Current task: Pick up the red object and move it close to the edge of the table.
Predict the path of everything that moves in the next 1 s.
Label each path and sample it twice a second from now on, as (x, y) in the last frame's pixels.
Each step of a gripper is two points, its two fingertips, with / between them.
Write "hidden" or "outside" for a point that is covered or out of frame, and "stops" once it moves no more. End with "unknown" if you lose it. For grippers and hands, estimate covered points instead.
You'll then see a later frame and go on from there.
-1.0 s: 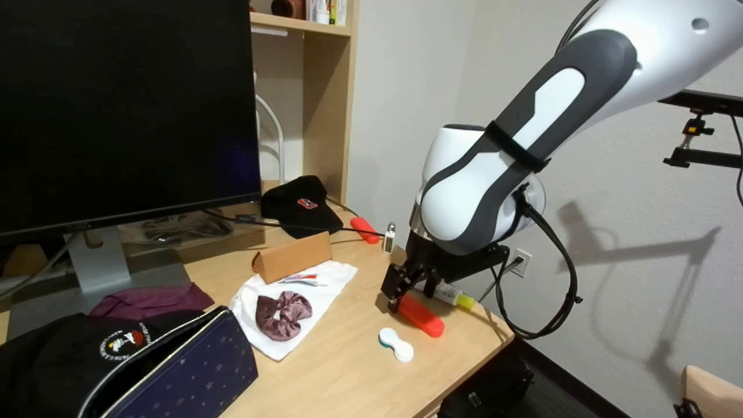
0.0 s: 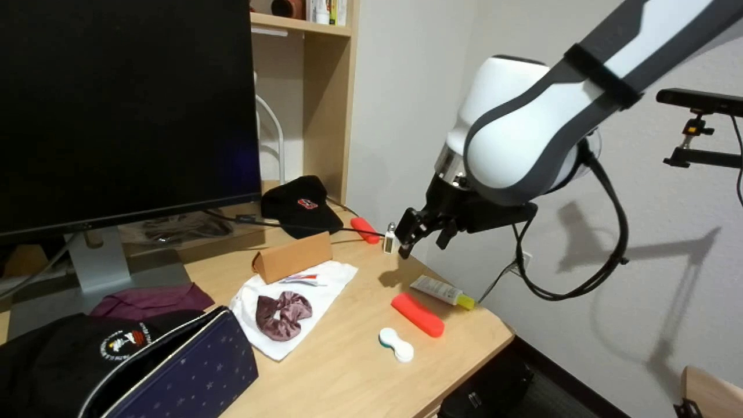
gripper: (438, 247)/(403, 256) (496, 207)/(459, 214) (505, 198)/(467, 207)

